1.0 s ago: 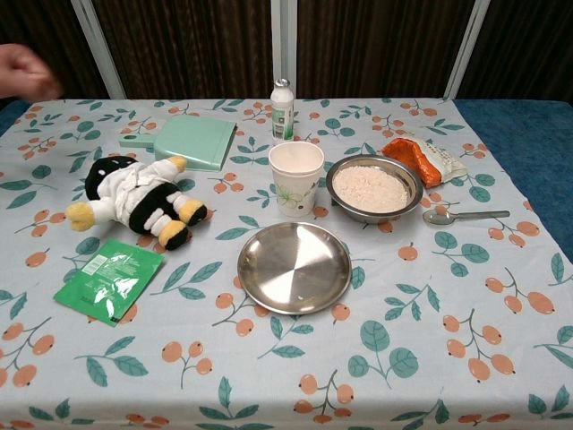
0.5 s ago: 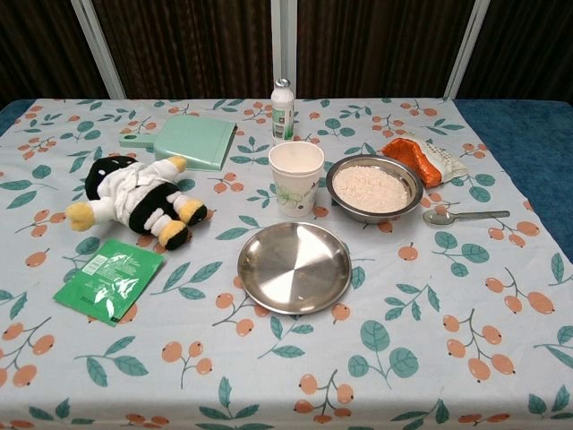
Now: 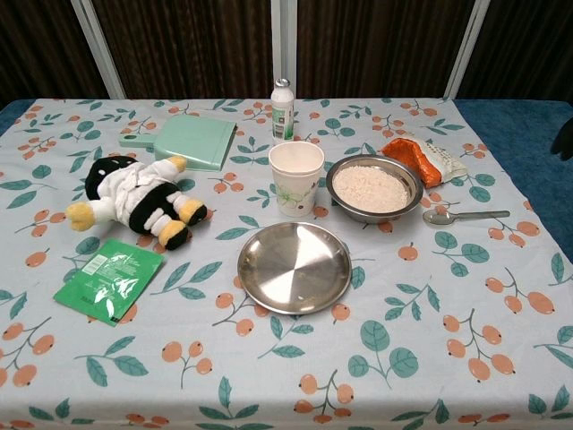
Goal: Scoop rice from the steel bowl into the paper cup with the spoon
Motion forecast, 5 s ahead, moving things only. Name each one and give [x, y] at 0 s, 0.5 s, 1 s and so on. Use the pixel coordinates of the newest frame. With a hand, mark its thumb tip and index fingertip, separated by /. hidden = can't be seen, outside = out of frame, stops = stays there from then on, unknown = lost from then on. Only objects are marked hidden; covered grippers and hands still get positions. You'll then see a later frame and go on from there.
metal spoon: [465, 216] [465, 216] [465, 216] [465, 216] [464, 216] [466, 213] [481, 197] [450, 161] [401, 176] [387, 179] [390, 169]
silver and black robot hand: [571, 193]/[564, 159] [512, 215]/[494, 193] [484, 221]/[473, 205] [477, 224]/[467, 209] [478, 222]/[470, 210] [479, 220]/[474, 210] [498, 203]/[493, 194] [469, 162]/[461, 154] [423, 171]/[415, 166] [404, 173]/[396, 167] [409, 166]/[403, 159]

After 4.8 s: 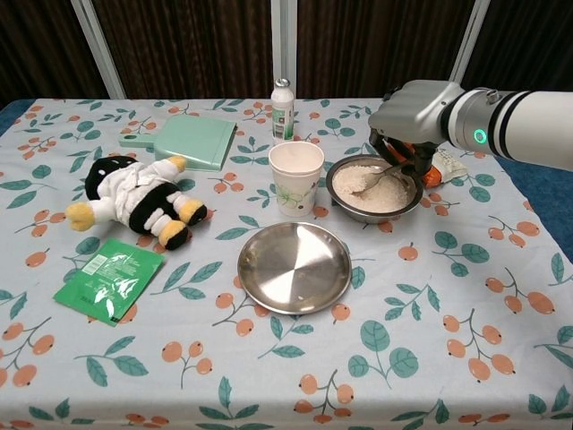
metal spoon: [382, 176] [402, 158] [382, 128] [328, 128] [311, 133] [302, 127] [306, 125] [304, 157] [298, 194] [283, 251] [288, 265]
silver and black robot hand: [402, 170]/[395, 164] [421, 161]/[416, 152] [401, 131]/[396, 122] [350, 125]/[344, 118] [332, 119]/[324, 115] [313, 110]/[304, 109] [319, 108]/[309, 108] [321, 149]/[312, 144] [319, 193]/[311, 184] [302, 244]/[286, 232] [353, 195]/[316, 162]

